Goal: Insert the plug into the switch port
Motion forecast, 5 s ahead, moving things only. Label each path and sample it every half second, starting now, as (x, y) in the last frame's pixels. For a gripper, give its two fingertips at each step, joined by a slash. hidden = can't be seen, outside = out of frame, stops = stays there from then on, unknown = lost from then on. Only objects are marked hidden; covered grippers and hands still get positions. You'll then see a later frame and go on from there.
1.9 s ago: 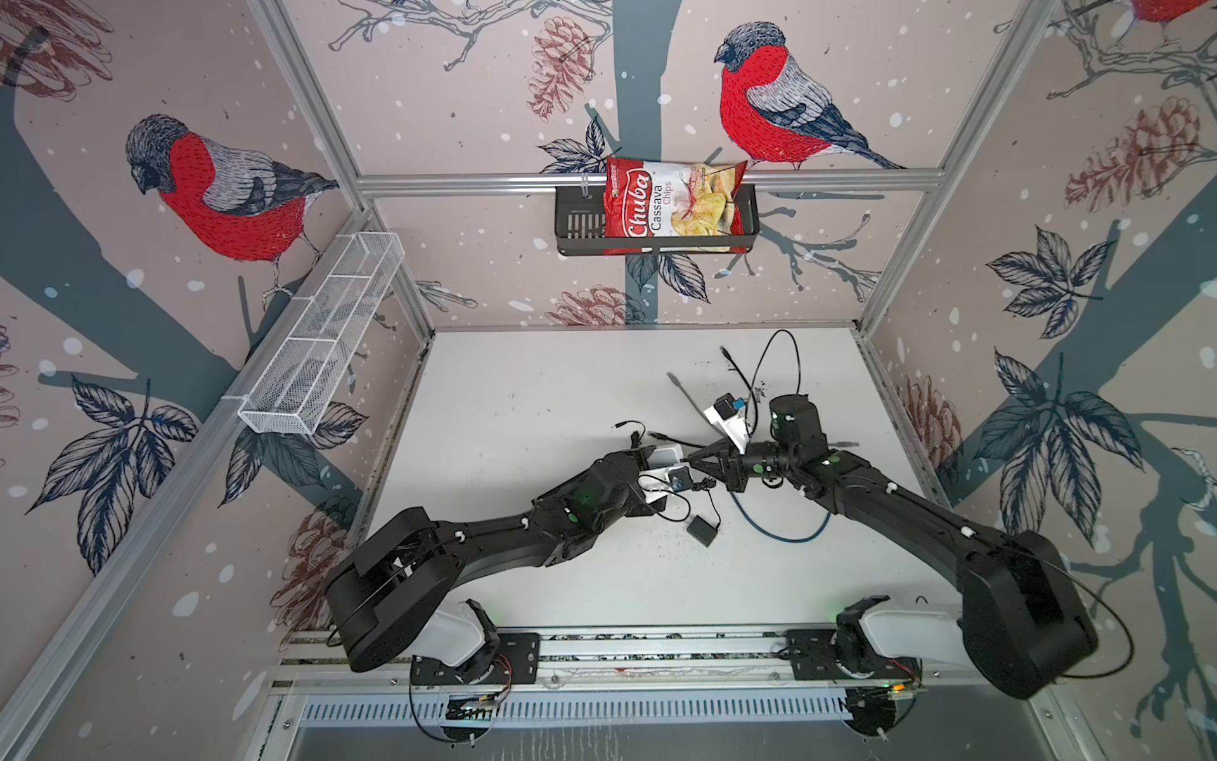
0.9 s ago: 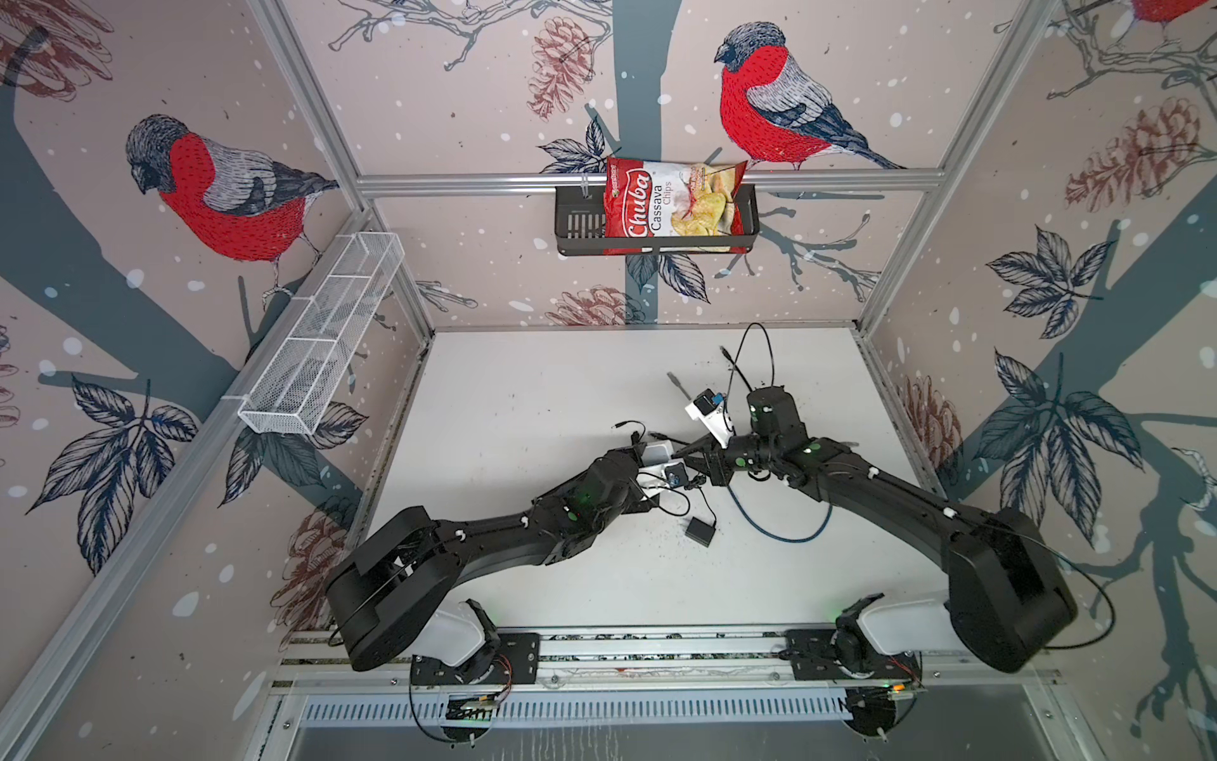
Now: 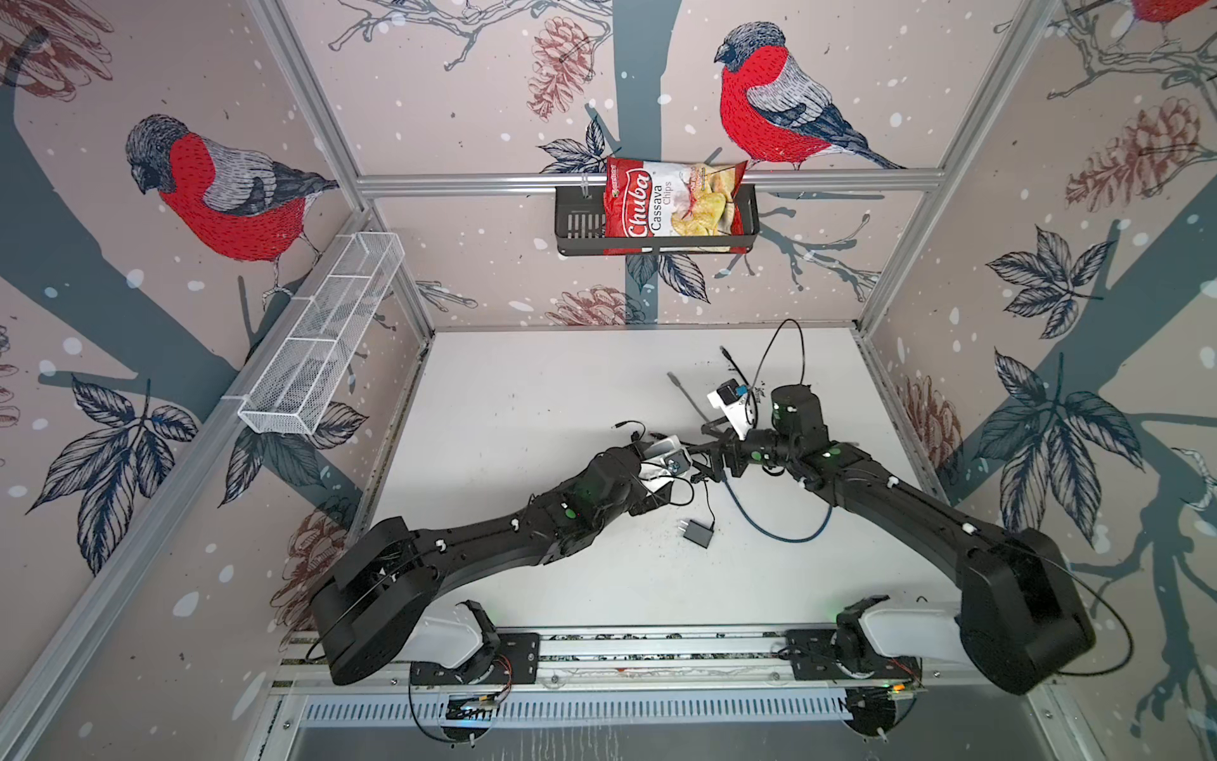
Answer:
white network switch: (660, 453) (652, 485) (637, 521) (640, 521) (633, 510) (620, 494) stops
robot's left gripper: (652, 443)/(670, 476) (642, 457)/(663, 487) (630, 500)/(653, 527) (631, 511)/(655, 536) (624, 486)/(650, 504) (608, 470)/(635, 486) (607, 470)/(634, 488) (605, 470)/(635, 491) (608, 454)/(645, 478) (626, 443)/(664, 467) (633, 434)/(671, 457)
robot's right gripper: (681, 454)/(702, 430) (701, 437)/(729, 417) (725, 437)/(761, 431) (728, 442)/(767, 441) (757, 433)/(797, 442) (736, 440)/(778, 444) (733, 456)/(761, 457) (728, 472)/(744, 472) (724, 472)/(739, 472) (722, 483)/(730, 482) (718, 483)/(730, 483)

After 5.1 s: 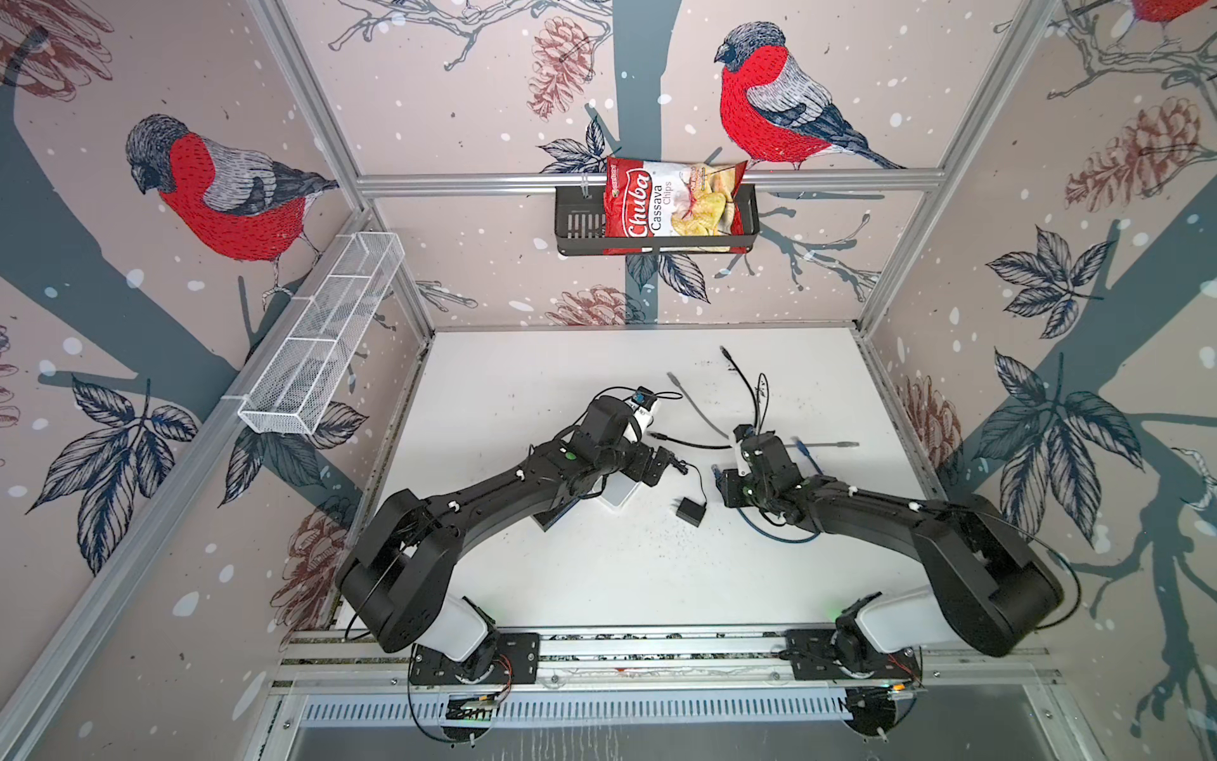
black power adapter: (690, 510) (690, 510) (698, 502) (702, 473) (706, 456) stops
blue ethernet cable with plug: (784, 502) (784, 502) (784, 502) (786, 496) (787, 493) (785, 493) (785, 494) (773, 491) (752, 483) (738, 478) (734, 479)
robot's left gripper: (633, 433)/(671, 455) (626, 432)/(665, 452) (610, 427)/(652, 444) (608, 427)/(650, 444) (608, 428)/(650, 445) (617, 429)/(658, 446) (620, 428)/(661, 444) (620, 423)/(661, 439) (621, 418)/(662, 433) (633, 414)/(669, 426) (619, 414)/(655, 449)
robot's right gripper: (717, 483)/(730, 482) (679, 517)/(690, 511) (687, 523)/(699, 518) (689, 476)/(702, 473) (696, 459)/(710, 456) (722, 477)/(737, 475) (729, 477)/(730, 477) (729, 477)/(731, 476) (700, 470)/(701, 469) (693, 478)/(694, 477) (686, 479)/(687, 478)

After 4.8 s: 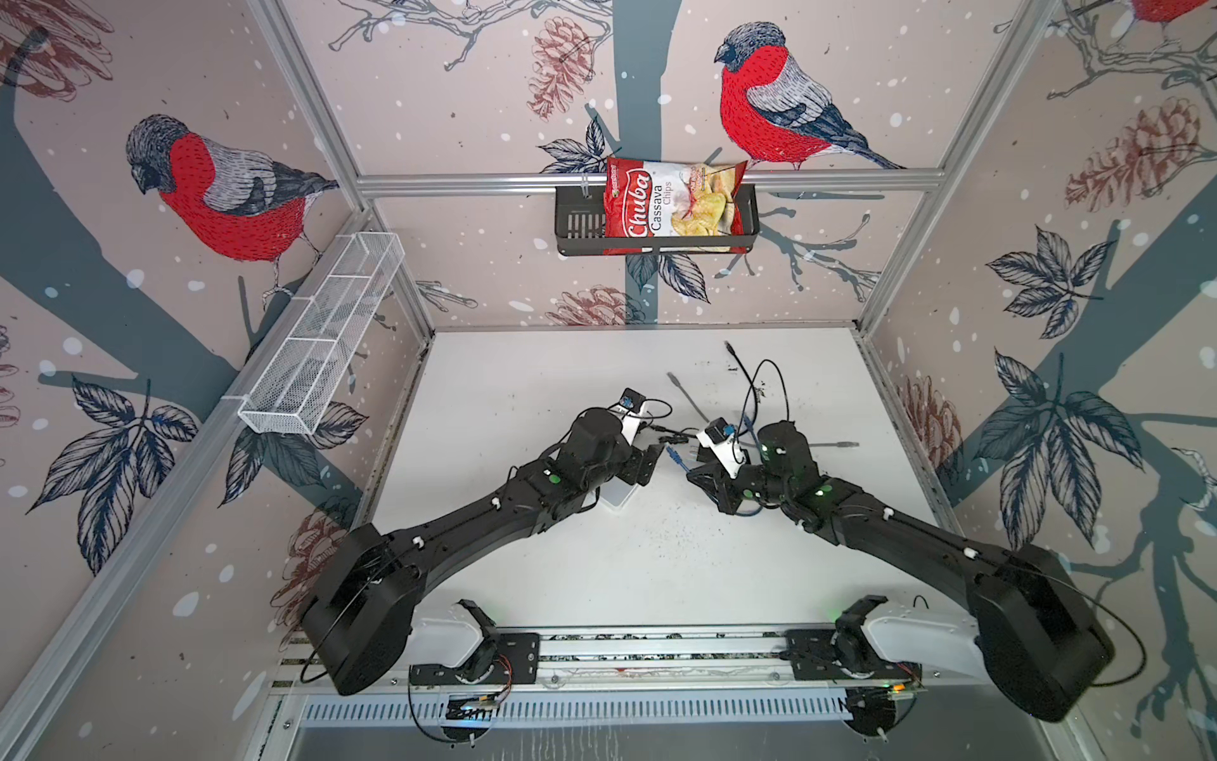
robot's left gripper: (623, 424)/(660, 445) (641, 421)/(656, 468) (660, 441)/(659, 480) (661, 453)/(659, 471) (657, 466)/(657, 472) (662, 462)/(661, 468) (667, 468)/(666, 474) (667, 473)/(666, 480) (668, 476)/(667, 482) (668, 476)/(667, 482) (656, 445)/(658, 489)

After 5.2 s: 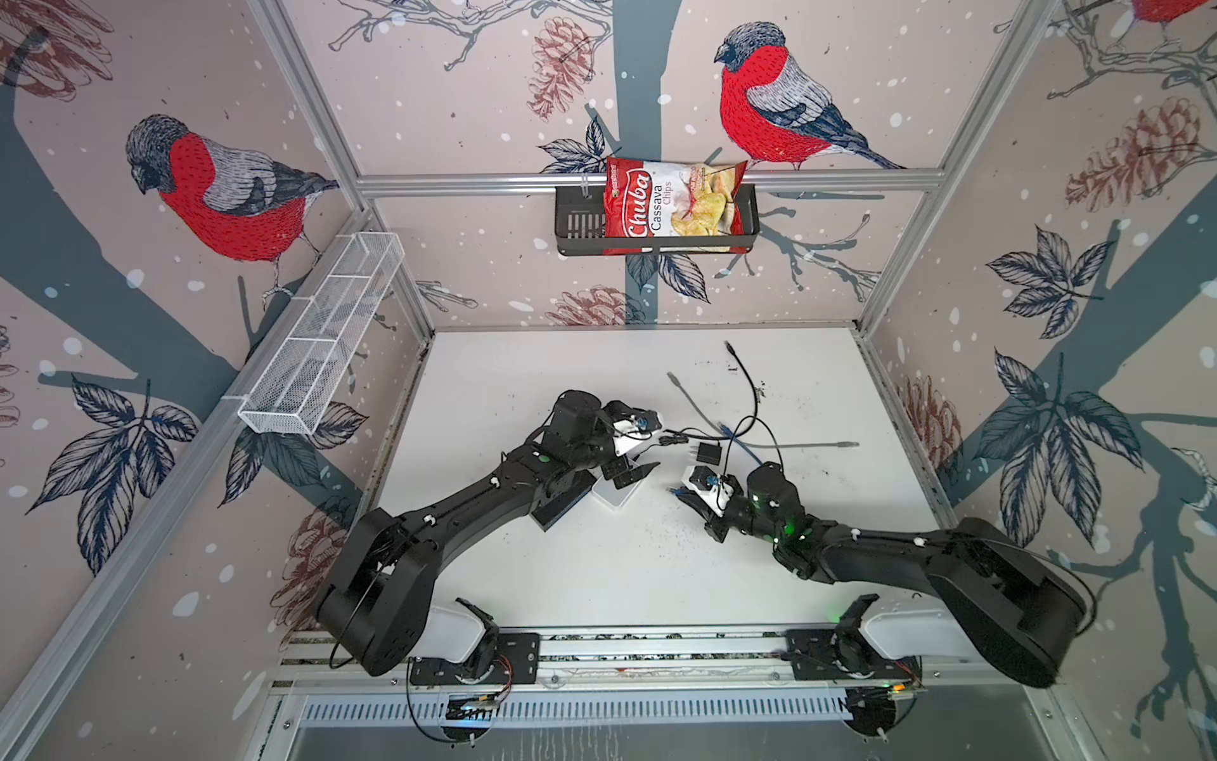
robot's left gripper: (639, 414)/(657, 460) (620, 418)/(654, 438) (610, 448)/(641, 457) (613, 464)/(642, 471) (615, 457)/(644, 463) (617, 455)/(644, 462) (613, 465)/(641, 471) (627, 479)/(654, 485) stops

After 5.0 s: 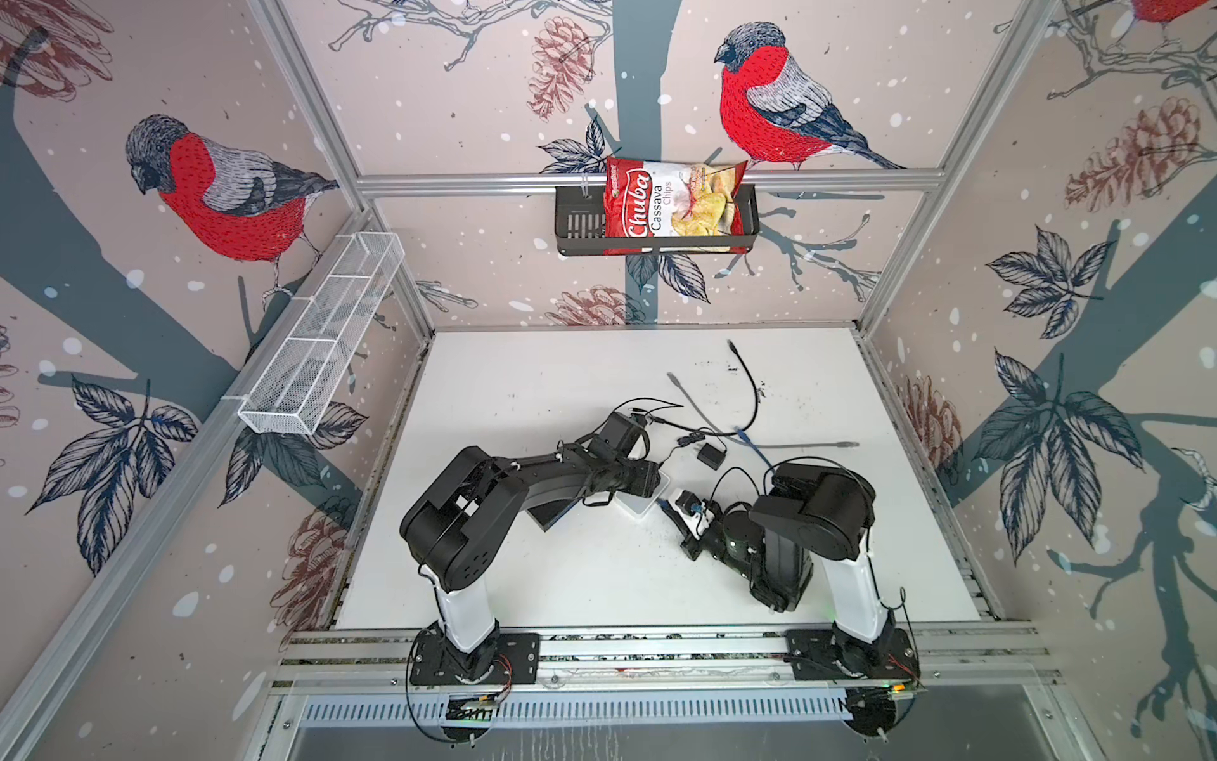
robot's left gripper: (635, 477)/(659, 482) (640, 472)/(665, 478) (642, 466)/(667, 472) (644, 460)/(671, 467) (645, 466)/(675, 475) (651, 454)/(683, 462) (642, 464)/(673, 471) (625, 450)/(656, 455) (618, 462)/(631, 464) (630, 464)/(640, 466) (637, 461)/(642, 462)

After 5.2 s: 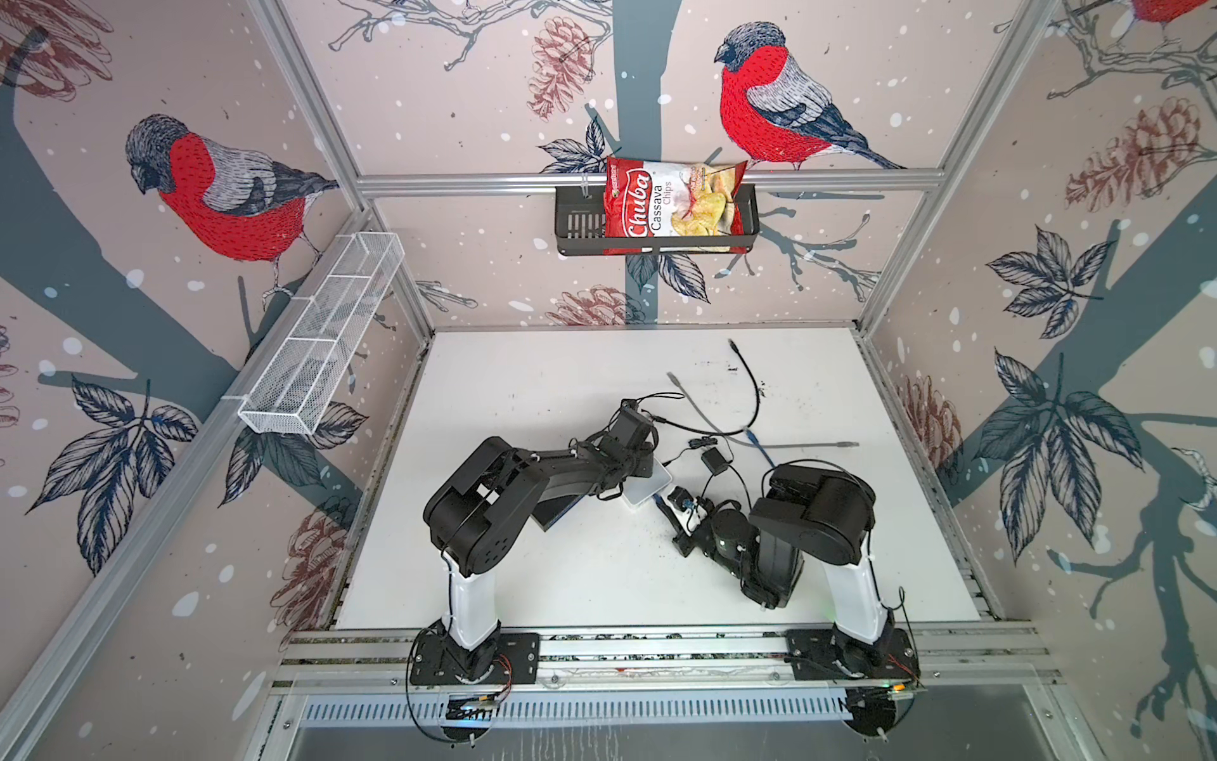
robot's left gripper: (638, 461)/(642, 461) (648, 460)/(649, 460) (652, 458)/(653, 458) (655, 461)/(656, 462) (651, 463)/(653, 463) (652, 462)/(654, 462) (649, 463)/(650, 463) (650, 461)/(651, 461) (654, 458)/(655, 458) (648, 458)/(660, 460) (648, 431)/(665, 434)

